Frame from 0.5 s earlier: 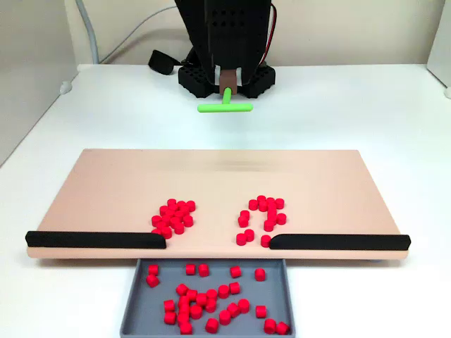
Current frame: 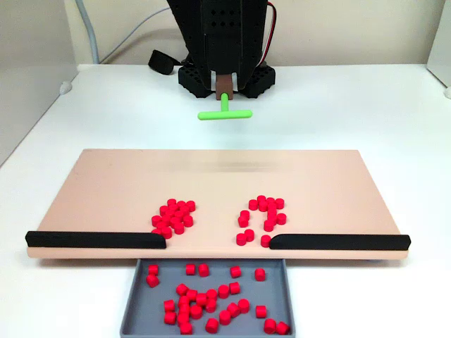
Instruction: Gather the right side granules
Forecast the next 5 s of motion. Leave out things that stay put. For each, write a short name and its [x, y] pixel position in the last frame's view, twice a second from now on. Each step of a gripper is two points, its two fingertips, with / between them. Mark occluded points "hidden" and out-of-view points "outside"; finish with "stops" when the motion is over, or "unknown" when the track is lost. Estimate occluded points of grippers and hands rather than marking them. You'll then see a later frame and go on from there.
green T-shaped pusher with brown handle: [225, 102] [225, 102] [225, 102] [225, 103] [224, 104] [224, 104] [210, 108] [168, 124] [128, 143] [118, 166] [109, 184]
gripper: [212, 86]/[225, 86] [212, 86]/[225, 86] [212, 86]/[224, 86] [212, 86]/[224, 86] [212, 86]/[224, 86] [212, 87]/[225, 88] [205, 87]/[216, 87] [145, 99]/[156, 97] [96, 131]/[106, 126] [83, 161]/[91, 155] [73, 183]/[81, 176]

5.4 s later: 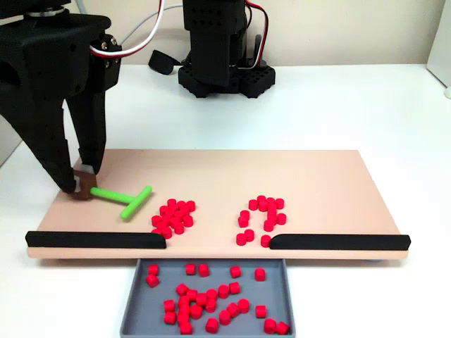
green T-shaped pusher with brown handle: [110, 195] [116, 205] [124, 206] [136, 207] [149, 208] [161, 209] [176, 207] [180, 205] [158, 151] [223, 104] [220, 106]
pile of red granules: [173, 218] [173, 218] [173, 218] [181, 221] [188, 223] [196, 225] [206, 226] stops
gripper: [74, 192]/[82, 185] [80, 201]/[88, 194] [89, 205]/[97, 198] [99, 203]/[106, 196] [113, 206]/[122, 199] [128, 206]/[136, 198] [142, 205]/[151, 198] [144, 202]/[153, 194] [122, 145]/[136, 142] [211, 93]/[224, 93] [211, 90]/[225, 91]

